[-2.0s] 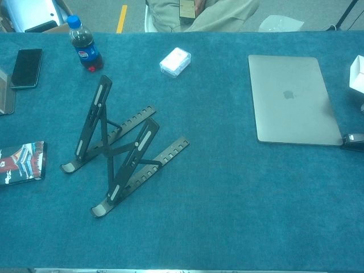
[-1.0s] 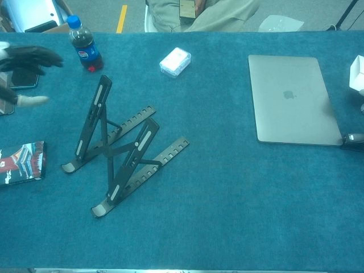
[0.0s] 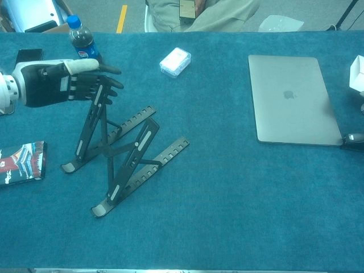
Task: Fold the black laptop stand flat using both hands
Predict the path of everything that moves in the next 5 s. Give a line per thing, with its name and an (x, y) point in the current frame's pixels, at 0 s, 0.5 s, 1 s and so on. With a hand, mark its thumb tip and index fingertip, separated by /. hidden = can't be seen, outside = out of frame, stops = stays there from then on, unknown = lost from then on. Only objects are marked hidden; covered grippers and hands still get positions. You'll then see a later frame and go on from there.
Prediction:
black folding laptop stand: (121, 149) (118, 150) (111, 153) (105, 156) (101, 160) (97, 162) (92, 164) (89, 165) stops
left robot hand: (98, 64)/(121, 72) (90, 65)/(117, 77) (62, 64)/(96, 77) (35, 61)/(76, 80) (11, 56)/(61, 80) (1, 58)/(52, 84) (0, 67)/(44, 96) (2, 74)/(46, 105) (10, 77)/(59, 109) (30, 86)/(71, 115) (30, 100)/(67, 126)
right robot hand: outside outside outside (354, 90)/(363, 5) (353, 90)/(362, 4) (350, 90)/(356, 3) (348, 91)/(352, 5) (347, 93)/(351, 6) (350, 93)/(357, 6) (353, 93)/(361, 7) (353, 94)/(359, 8)

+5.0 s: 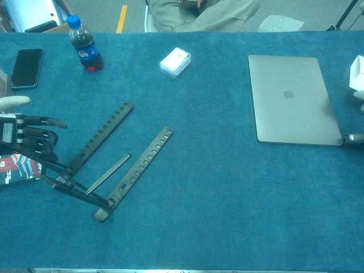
black folding laptop stand: (88, 166) (88, 165) (88, 165) (88, 165) (88, 165) (88, 165) (88, 165) (89, 172) stops
left robot hand: (30, 100)/(67, 126) (27, 85)/(68, 113) (13, 63)/(60, 93) (4, 55)/(54, 86) (0, 49)/(47, 79) (0, 47)/(39, 74) (0, 44)/(32, 70) (0, 43)/(30, 69) (0, 44)/(33, 71) stops
right robot hand: (353, 94)/(359, 8) (343, 101)/(344, 15) (282, 128)/(255, 44) (218, 175)/(170, 97) (181, 194)/(125, 134) (167, 202)/(109, 163) (158, 201)/(102, 168) (154, 224)/(94, 195) (157, 228)/(100, 201) (153, 229)/(97, 201) (151, 229)/(94, 202)

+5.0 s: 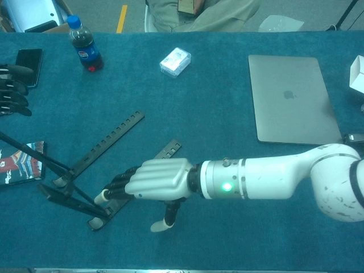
black folding laptop stand: (90, 173) (90, 173) (90, 173) (90, 173) (90, 173) (92, 172) (103, 166) (118, 165) stops
left robot hand: (0, 46)/(34, 72) (0, 49)/(33, 70) (0, 64)/(18, 82) outside outside (0, 117)/(7, 139) (14, 105)/(42, 132) (39, 99)/(64, 126) (49, 121)/(68, 130) (41, 146)/(56, 145) (31, 156)/(48, 153)
right robot hand: (151, 229)/(94, 202) (171, 178)/(120, 138) (207, 130)/(164, 80) (226, 108)/(187, 54) (230, 92)/(194, 35) (231, 92)/(198, 35) (238, 84)/(207, 25) (247, 80)/(216, 19) (243, 100)/(208, 43) (243, 106)/(208, 51) (243, 108)/(207, 53)

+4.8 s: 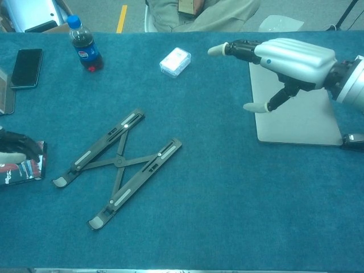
black folding laptop stand: (118, 167) (118, 167) (118, 167) (118, 167) (118, 167) (118, 167) (118, 167) (117, 165) (111, 160) stops
left robot hand: (26, 158)/(43, 153) (39, 154)/(57, 153) (63, 145)/(79, 144) (64, 133)/(79, 131) (51, 120)/(67, 116) (45, 117)/(62, 112) (41, 117)/(59, 112) (40, 119)/(59, 115) (43, 122)/(63, 119) (47, 120)/(65, 119) (51, 117)/(67, 121)
right robot hand: (243, 106)/(208, 52) (242, 110)/(206, 55) (231, 130)/(189, 80) (210, 155)/(160, 111) (196, 163)/(145, 125) (189, 163)/(139, 129) (182, 161)/(134, 129) (173, 153)/(128, 119) (165, 138)/(122, 102) (162, 134)/(120, 95) (163, 132)/(121, 92)

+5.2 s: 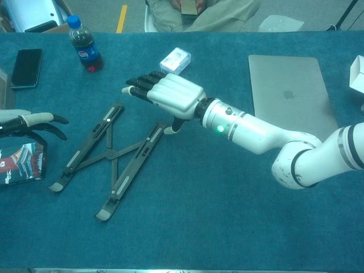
black folding laptop stand: (109, 158) (109, 158) (109, 159) (115, 163) (121, 167) (120, 170) (122, 172) (126, 176) (130, 179) stops
left robot hand: (53, 117)/(69, 122) (61, 124)/(74, 130) (67, 133)/(78, 138) (73, 144)/(85, 150) (77, 147)/(90, 153) (81, 148)/(95, 155) (87, 152)/(101, 159) (94, 156)/(107, 164) (93, 155)/(107, 160) (82, 146)/(96, 144) (56, 108)/(69, 88)
right robot hand: (164, 131)/(122, 90) (164, 137)/(122, 97) (164, 138)/(122, 98) (166, 142)/(125, 102) (165, 148)/(122, 111) (159, 151)/(115, 114) (155, 151)/(112, 113) (151, 149)/(108, 111) (151, 146)/(108, 107) (153, 138)/(111, 95) (159, 134)/(111, 89)

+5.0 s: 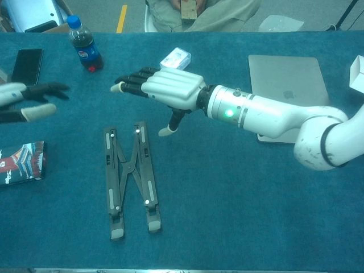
black folding laptop stand: (131, 179) (131, 179) (131, 179) (131, 179) (131, 179) (131, 179) (129, 180) (134, 179) (140, 176) (142, 173) (142, 173)
left robot hand: (56, 108)/(69, 88) (20, 82)/(24, 50) outside outside outside outside outside outside outside outside outside
right robot hand: (159, 134)/(111, 89) (161, 162)/(98, 128) (168, 173)/(100, 156) (169, 177)/(106, 175) (161, 180)/(99, 181) (155, 182)/(94, 182) (151, 183)/(94, 181) (150, 182)/(97, 179) (153, 179)/(101, 174) (162, 156)/(109, 141) (222, 97)/(184, 54)

